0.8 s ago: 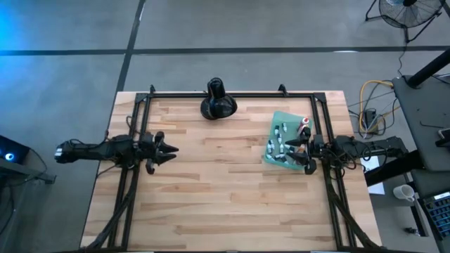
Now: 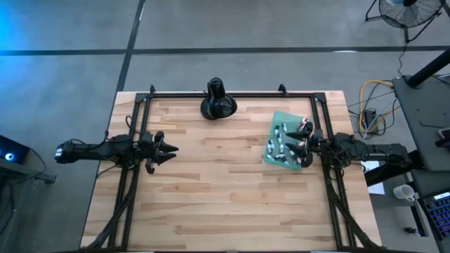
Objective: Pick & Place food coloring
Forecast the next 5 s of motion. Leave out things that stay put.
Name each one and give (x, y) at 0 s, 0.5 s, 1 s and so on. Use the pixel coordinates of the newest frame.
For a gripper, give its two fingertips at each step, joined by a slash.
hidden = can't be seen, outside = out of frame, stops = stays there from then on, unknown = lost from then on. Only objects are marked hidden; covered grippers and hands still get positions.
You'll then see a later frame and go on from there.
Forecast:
robot's right gripper: (285, 144)/(285, 135) (285, 144)/(285, 135) (284, 144)/(285, 135) (284, 144)/(285, 136) (284, 154)/(283, 144) stops

